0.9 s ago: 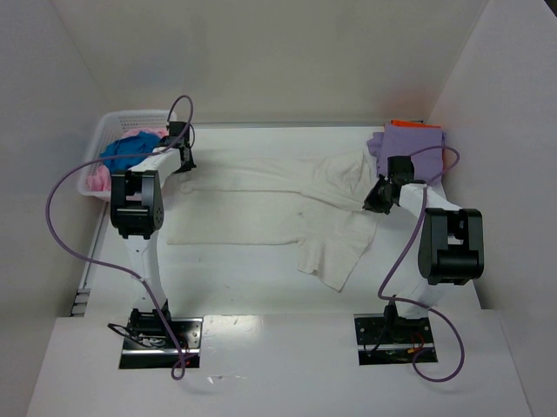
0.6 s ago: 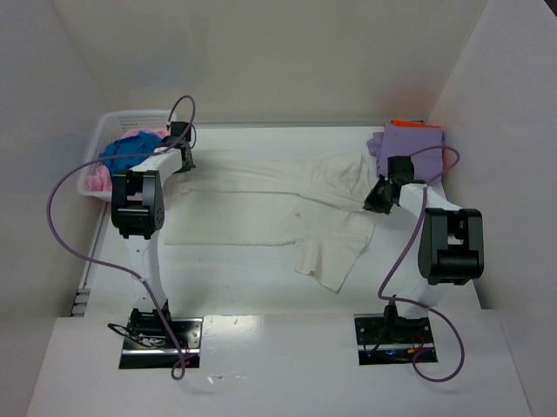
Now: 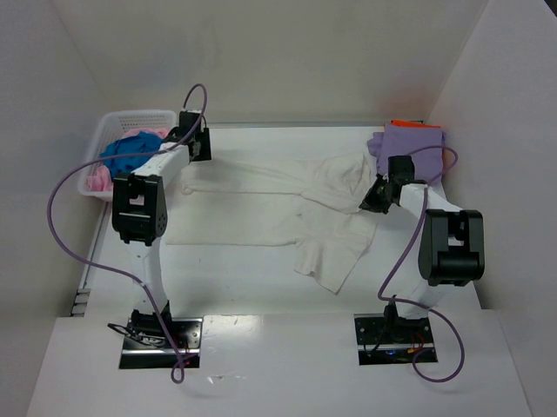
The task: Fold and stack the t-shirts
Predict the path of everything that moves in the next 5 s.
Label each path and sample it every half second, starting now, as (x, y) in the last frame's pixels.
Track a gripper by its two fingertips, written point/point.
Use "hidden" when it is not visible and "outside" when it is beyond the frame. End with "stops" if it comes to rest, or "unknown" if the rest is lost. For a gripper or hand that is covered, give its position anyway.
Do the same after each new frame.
white t-shirt: (279, 208) (284, 209) (289, 211) stops
robot's left gripper: (189, 157)/(205, 156) (188, 179)/(204, 177) (190, 183)/(201, 180) (188, 187)/(194, 185) (187, 186)/(196, 183) (191, 185)/(191, 185) (188, 177)/(188, 177) (184, 177)/(184, 177) (190, 186)/(202, 183) (197, 200)/(210, 194) (200, 200)/(210, 190)
robot's right gripper: (361, 206)/(361, 206) (373, 201)/(373, 201) (379, 202)/(379, 202) (379, 202)/(379, 202) stops

